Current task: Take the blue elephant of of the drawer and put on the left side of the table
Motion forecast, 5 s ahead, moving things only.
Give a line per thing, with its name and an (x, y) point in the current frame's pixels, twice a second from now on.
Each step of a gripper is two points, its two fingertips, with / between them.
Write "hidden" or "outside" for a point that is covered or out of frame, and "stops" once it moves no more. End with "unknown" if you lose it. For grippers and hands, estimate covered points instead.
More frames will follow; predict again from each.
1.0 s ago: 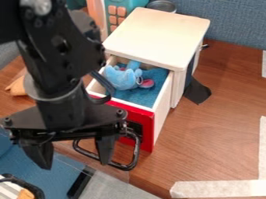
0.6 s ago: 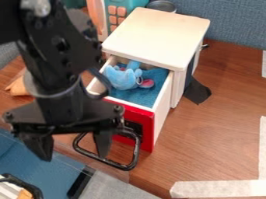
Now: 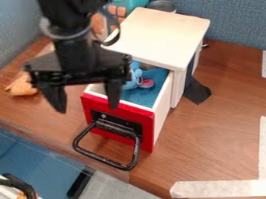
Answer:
blue plush elephant: (126, 77) (126, 77) (126, 77) (126, 77) (126, 78) (126, 80) (126, 85) (97, 67) (63, 46) (62, 59) (66, 72)
black robot gripper: (62, 113)/(113, 108) (92, 91)/(136, 93) (101, 86)/(140, 90) (103, 82)/(140, 85) (108, 82)/(135, 84) (114, 83)/(129, 83) (114, 88)/(126, 88) (82, 71)/(94, 68) (47, 50)/(59, 47) (52, 64)/(62, 60) (59, 76)/(68, 74)

